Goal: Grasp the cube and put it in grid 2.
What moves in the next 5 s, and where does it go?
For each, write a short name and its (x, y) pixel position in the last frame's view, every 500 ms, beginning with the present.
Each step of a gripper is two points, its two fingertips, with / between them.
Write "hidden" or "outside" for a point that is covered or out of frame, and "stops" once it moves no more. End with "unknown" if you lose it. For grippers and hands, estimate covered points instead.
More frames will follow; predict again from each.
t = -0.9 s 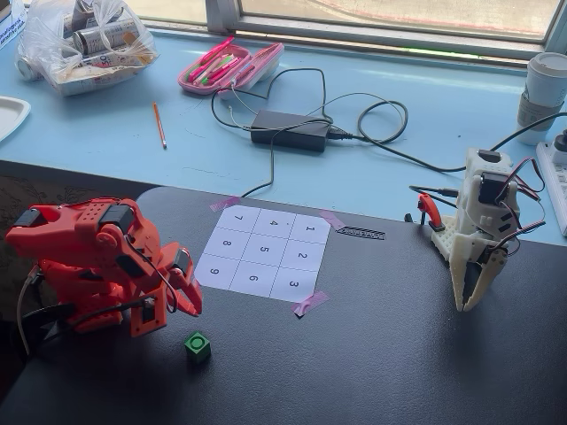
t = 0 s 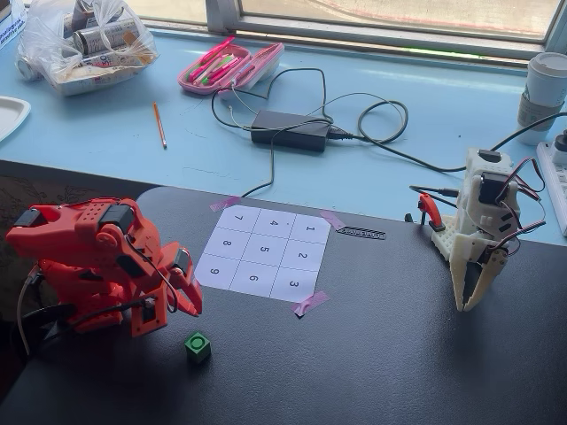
left gripper: (200, 313)/(197, 316) (204, 311)/(196, 315) (207, 310)/(196, 314) (214, 318)/(186, 316) (215, 338)/(182, 327) (207, 352)/(181, 338) (197, 350)/(181, 339) (239, 301)/(224, 296) (285, 249)/(269, 250) (311, 228)/(296, 231) (305, 241)/(289, 244)

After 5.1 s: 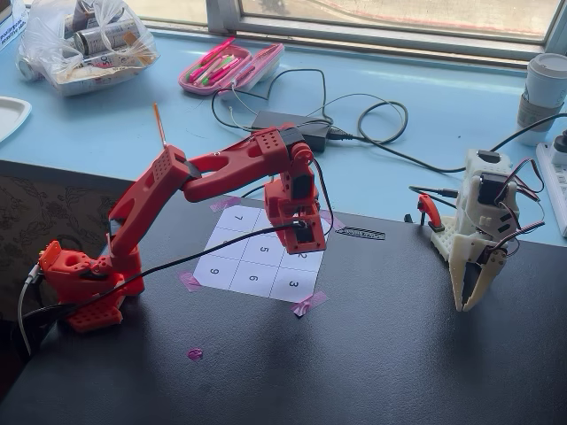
left gripper: (304, 243)/(288, 246) (303, 252)/(286, 253) (307, 253)/(282, 256) (315, 247)/(277, 256) (327, 184)/(281, 203) (247, 249)/(193, 263) (225, 280)/(194, 289) (204, 311)/(195, 315) (199, 318)/(195, 321) stops

